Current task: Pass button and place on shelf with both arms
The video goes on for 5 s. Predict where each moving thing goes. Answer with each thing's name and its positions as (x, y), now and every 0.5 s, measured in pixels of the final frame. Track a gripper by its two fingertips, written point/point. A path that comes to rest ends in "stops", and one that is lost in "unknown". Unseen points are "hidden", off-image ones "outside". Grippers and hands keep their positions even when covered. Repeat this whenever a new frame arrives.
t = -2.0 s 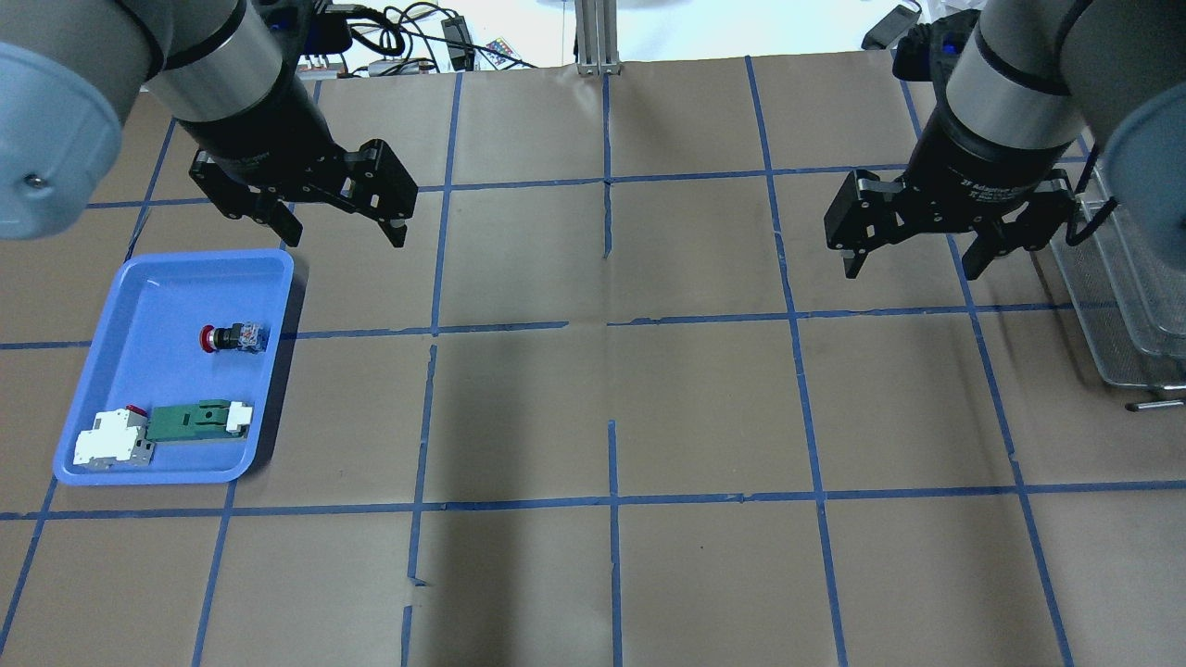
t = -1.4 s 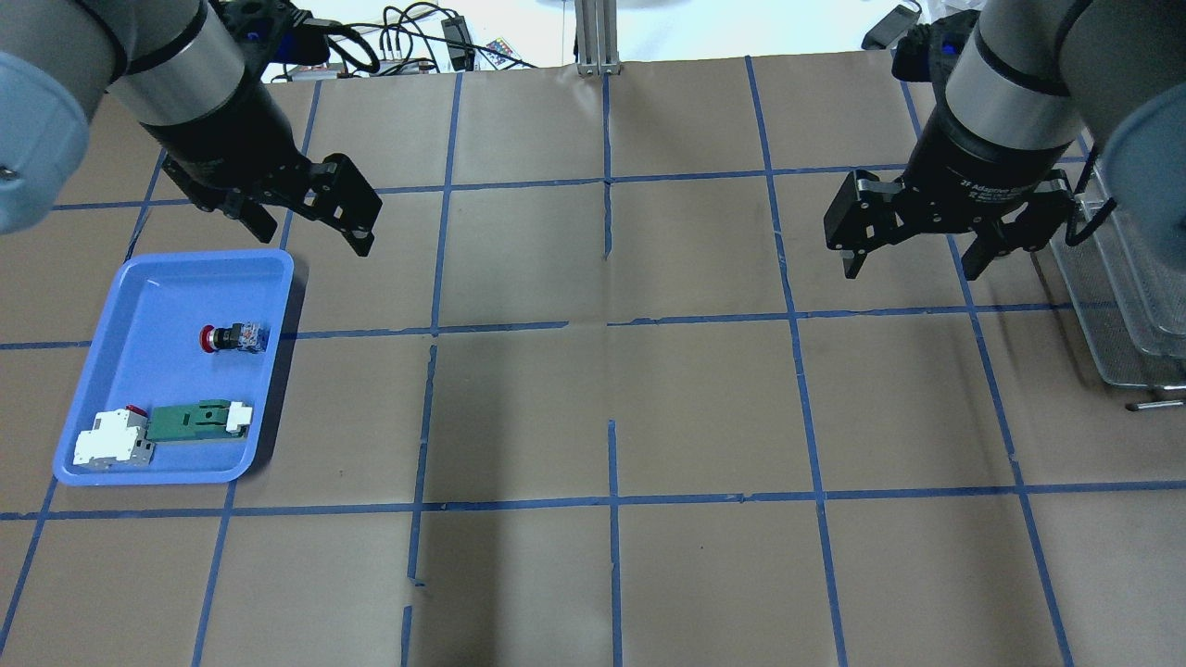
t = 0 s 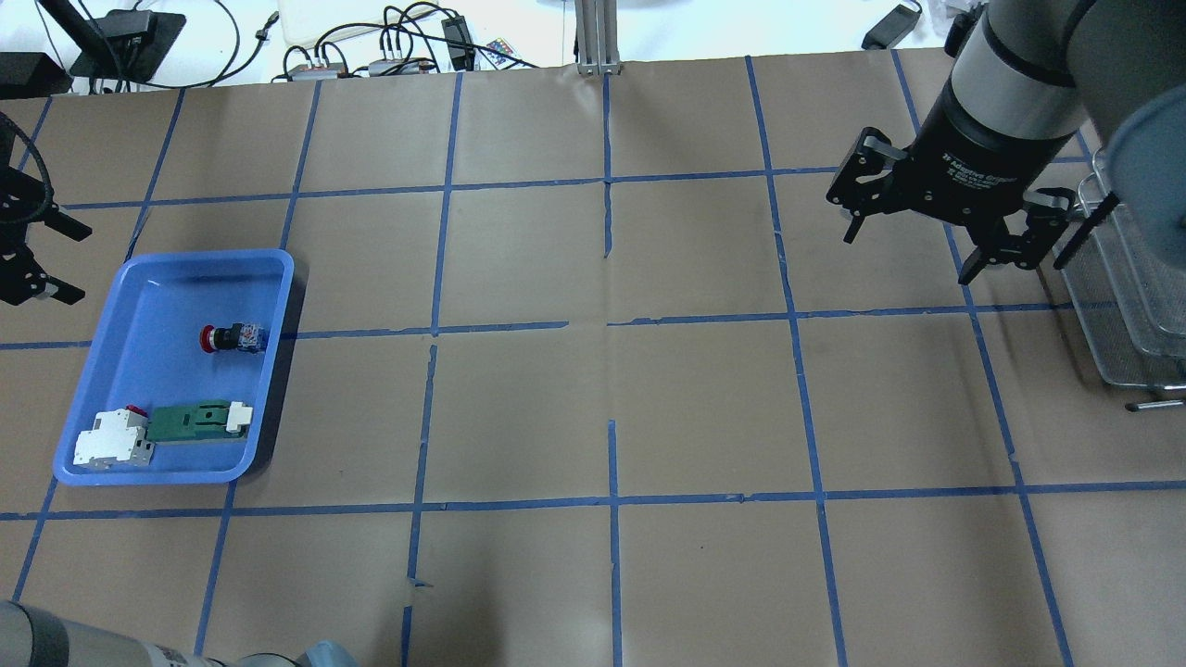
red push button: (234, 337) (234, 337) (234, 337) (230, 336) (230, 324) (265, 277) (381, 236) (508, 210) (572, 218) (604, 229) (605, 233)
robot's left gripper: (84, 238)/(78, 296) (159, 270)/(142, 326) (210, 301)/(189, 356) (222, 314)/(205, 356) (220, 312)/(212, 336) (248, 270)/(239, 295) (359, 219)/(351, 244) (489, 205)/(483, 232) (559, 210)/(554, 240) (577, 224)/(575, 254) (577, 228)/(576, 258)
robot's right gripper: (854, 230)/(958, 267) (859, 211)/(945, 274) (860, 213)/(941, 280) (862, 205)/(933, 281) (851, 208)/(905, 293) (835, 211)/(877, 300) (823, 205)/(850, 295) (821, 192)/(841, 282) (791, 157)/(808, 242) (726, 175)/(736, 259) (698, 186)/(704, 270)

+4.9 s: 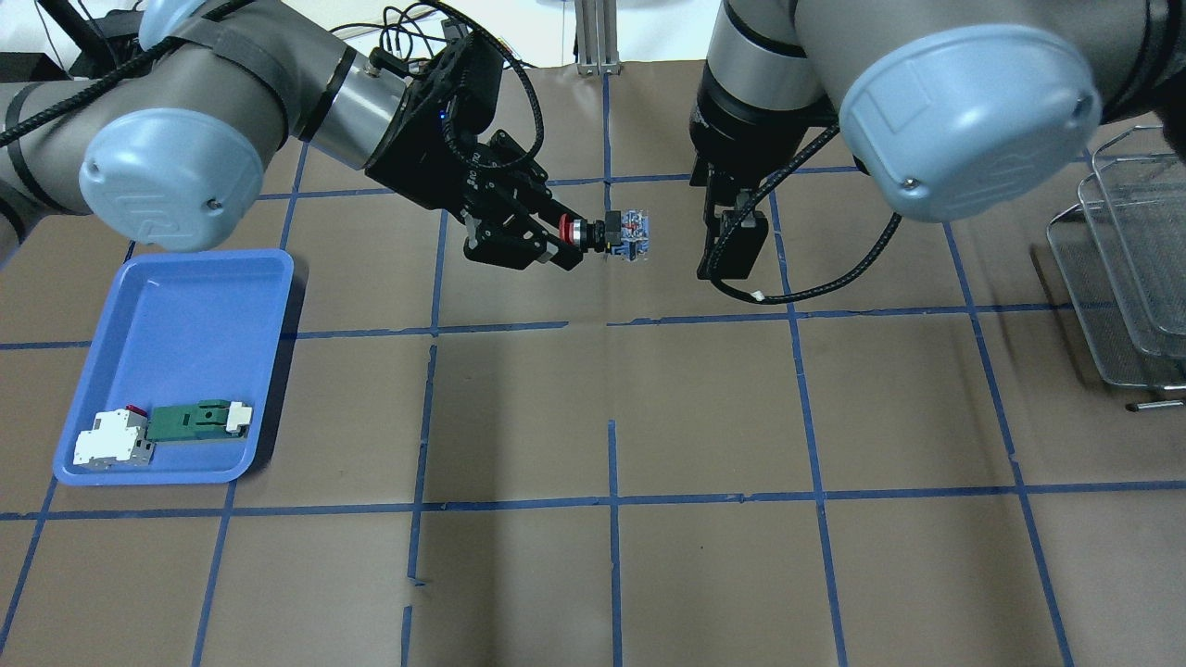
red push button: (604, 233) (606, 233) (620, 236) (634, 239) (635, 238) (635, 237) (636, 237) (638, 239) (641, 235) (777, 190) (952, 170)
robot's left gripper: (577, 228)/(576, 258) (577, 227)/(577, 257) (594, 233)/(594, 265) (605, 233)/(604, 265) (605, 231)/(605, 264) (605, 231)/(605, 263) (606, 230)/(605, 263) (605, 227)/(604, 262) (576, 196)/(585, 261) (485, 228)/(519, 279) (378, 252)/(450, 283)
robot's right gripper: (703, 184)/(710, 269) (676, 184)/(681, 268) (651, 177)/(655, 260) (648, 184)/(653, 267) (653, 195)/(659, 278) (659, 205)/(666, 290) (657, 212)/(663, 288) (655, 234)/(658, 273) (662, 225)/(666, 264) (762, 180)/(775, 215) (952, 150)/(983, 177)

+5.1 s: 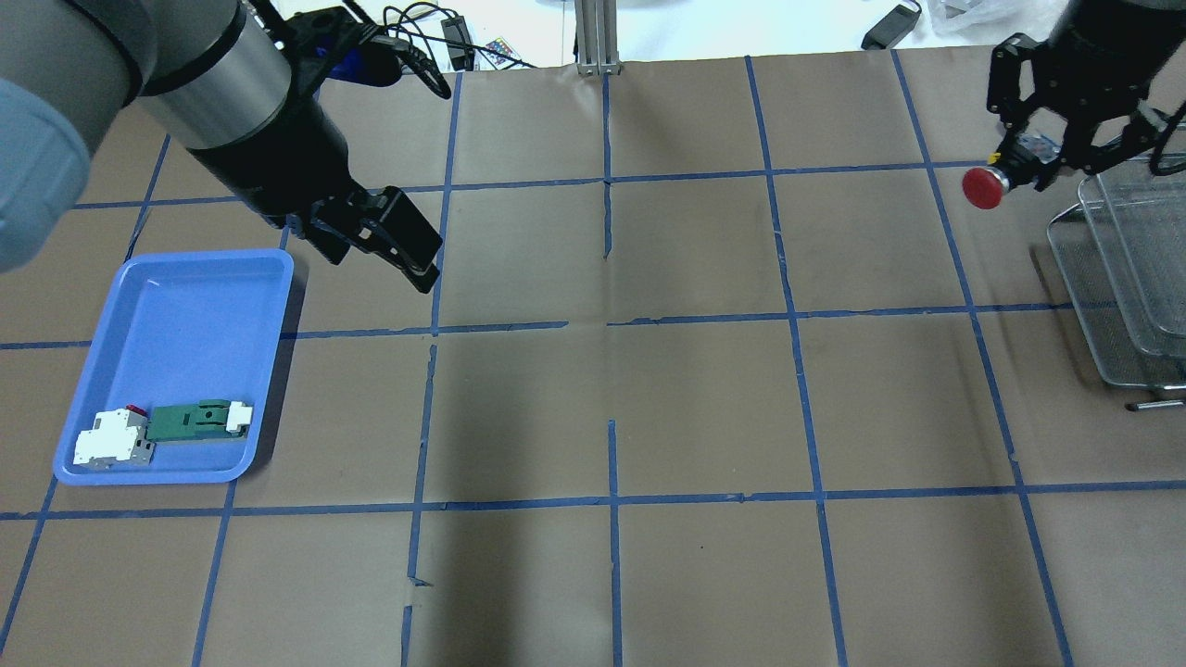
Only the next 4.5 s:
red push button: (1010, 170) (1154, 188) (1176, 194) (1178, 198) (1180, 204) (1180, 206) (1180, 206) (1180, 206) hidden hidden
robot's left gripper: (349, 255)/(430, 280) (294, 244)/(392, 253) (287, 234)/(386, 243) (288, 230)/(386, 239) (289, 227)/(387, 236) stops
robot's right gripper: (999, 150)/(1035, 175) (1144, 157)/outside outside (1176, 169)/outside (1168, 156)/outside (1157, 151)/outside (991, 157)/(1099, 168) (848, 220)/(954, 226) (834, 247)/(938, 248) (829, 246)/(933, 248)

